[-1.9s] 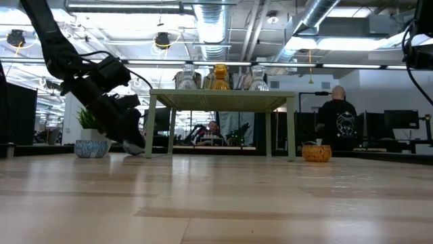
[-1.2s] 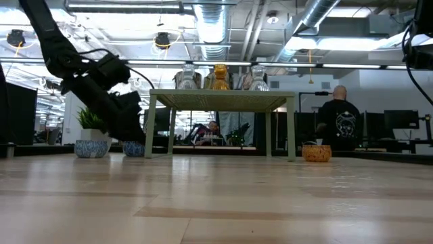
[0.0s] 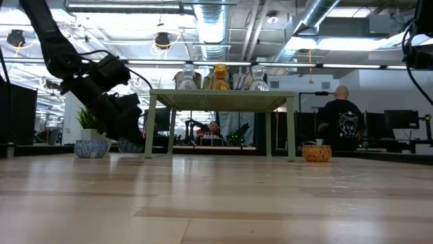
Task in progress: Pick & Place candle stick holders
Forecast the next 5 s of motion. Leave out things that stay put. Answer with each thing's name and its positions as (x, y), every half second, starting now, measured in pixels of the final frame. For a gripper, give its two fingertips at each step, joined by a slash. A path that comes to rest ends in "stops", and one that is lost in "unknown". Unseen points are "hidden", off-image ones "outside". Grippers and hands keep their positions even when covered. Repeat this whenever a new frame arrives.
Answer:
blue patterned ceramic candle holder: (131, 144) (122, 122) (122, 93) (145, 69) (167, 49) (188, 157) stops
robot's left gripper: (134, 148)/(143, 146) (127, 127)/(137, 123) (129, 99)/(138, 87) (147, 58)/(154, 43) (176, 55)/(184, 39) (200, 56)/(212, 43) (156, 33)/(161, 9) (100, 27)/outside (55, 24)/outside (55, 41)/(37, 3) (57, 41)/(39, 1)
robot's right gripper: outside outside outside outside outside outside outside outside/(320, 21) (178, 38)/(186, 69) (172, 114)/(182, 127) (175, 119)/(189, 133)

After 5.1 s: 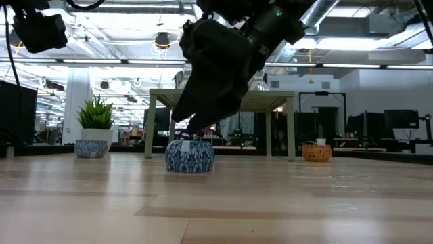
blue patterned ceramic candle holder: (190, 157) (190, 157) (200, 157) (206, 157) (205, 157) (201, 157) (196, 157) (193, 157) (192, 157) (188, 151) (181, 137)
robot's left gripper: (58, 41)/(40, 2) (58, 43)/(40, 4) (59, 43)/(41, 4) (65, 44)/(50, 7) (113, 54)/(109, 29) (152, 122)/(151, 107) (160, 163)/(160, 157) (164, 161)/(163, 158) (161, 164)/(157, 157) (164, 171)/(158, 161) (164, 168)/(159, 158)
robot's right gripper: (176, 120)/(189, 133) (167, 164)/(184, 172) (175, 166)/(188, 170) (181, 136)/(190, 146) (256, 88)/(256, 105) (236, 127)/(239, 138) (213, 160)/(220, 167) (191, 108)/(197, 124) (233, 173)/(237, 178) (197, 169)/(207, 173) (178, 169)/(188, 172)

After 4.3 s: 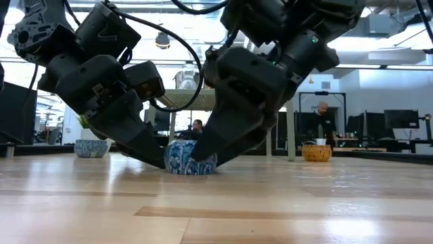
blue patterned ceramic candle holder: (191, 157) (184, 143) (177, 128) (176, 122) (190, 146) (195, 157) (196, 157) (196, 157) (196, 157) (198, 157) (204, 148)
robot's left gripper: (163, 168)/(157, 158) (164, 170)/(158, 161) (168, 155)/(163, 143) (167, 154)/(162, 142) (167, 154)/(162, 142) (163, 158)/(159, 146) (136, 91)/(135, 88) outside outside outside outside
robot's right gripper: (202, 172)/(213, 178) (185, 176)/(196, 178) (172, 162)/(181, 165) (185, 153)/(189, 156) (209, 168)/(211, 168) (225, 165)/(223, 165) (218, 79)/(223, 92) (189, 119)/(198, 130) (195, 139)/(201, 146) (197, 151)/(200, 154) (203, 154)/(203, 154)

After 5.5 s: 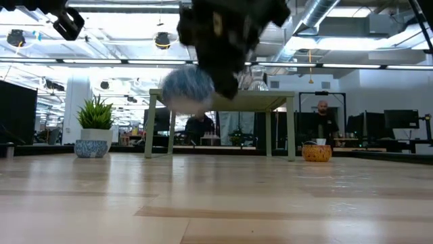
blue patterned ceramic candle holder: (188, 90) (208, 80) (223, 74) (220, 77) (219, 80) stops
clear glass candlestick holder: (258, 79) (258, 79) (258, 79) (258, 79) (258, 79) (258, 79) (258, 79) (258, 79) (258, 79) (258, 79) (249, 80)
robot's left gripper: outside (86, 10)/(86, 10) (90, 18)/(90, 17) (95, 25)/(94, 24) (95, 24)/(95, 23) (95, 23)/(95, 22) (100, 15)/(99, 14) (102, 36)/(101, 36) (90, 6)/(89, 6) outside outside
robot's right gripper: (189, 105)/(189, 105) (224, 52)/(224, 52) (230, 83)/(230, 83) (230, 83)/(230, 83) (227, 82)/(230, 82) (221, 67)/(227, 70) outside outside (307, 18)/(313, 22) (317, 79)/(327, 81) (315, 124)/(324, 126)

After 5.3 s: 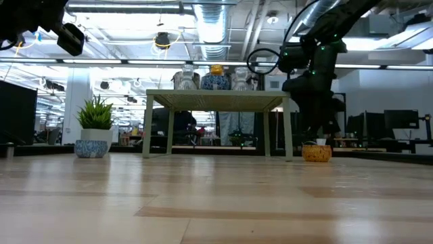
orange patterned ceramic candle holder: (317, 153) (317, 153) (317, 153) (317, 153) (318, 151) (319, 138) (313, 93) (291, 70) (261, 73) (260, 79) (256, 83)
robot's right gripper: (305, 133)/(312, 136) (316, 115)/(322, 117) (328, 126)/(337, 130) (318, 142)/(325, 145) (319, 151)/(323, 153) (321, 149)/(321, 149) (322, 95)/(322, 95) (285, 60)/(285, 60) (266, 75)/(266, 75) (266, 81)/(266, 81) (262, 88)/(262, 88)

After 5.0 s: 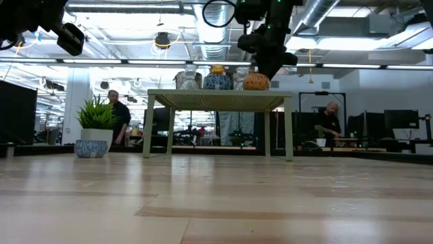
robot's left gripper: outside outside outside (96, 2)/(95, 1) outside (109, 4)/(109, 4) (136, 10)/(138, 4) (123, 95)/(133, 86) (117, 115)/(126, 106) (108, 121)/(117, 114) (95, 133)/(105, 129)
robot's right gripper: (262, 88)/(262, 88) (263, 86)/(266, 87) (263, 43)/(266, 46) outside (343, 60)/(345, 65) (351, 78)/(353, 82) (335, 68)/(336, 73) (348, 80)/(348, 83) (362, 44)/(361, 49) (351, 51)/(351, 55) (345, 68)/(345, 68)

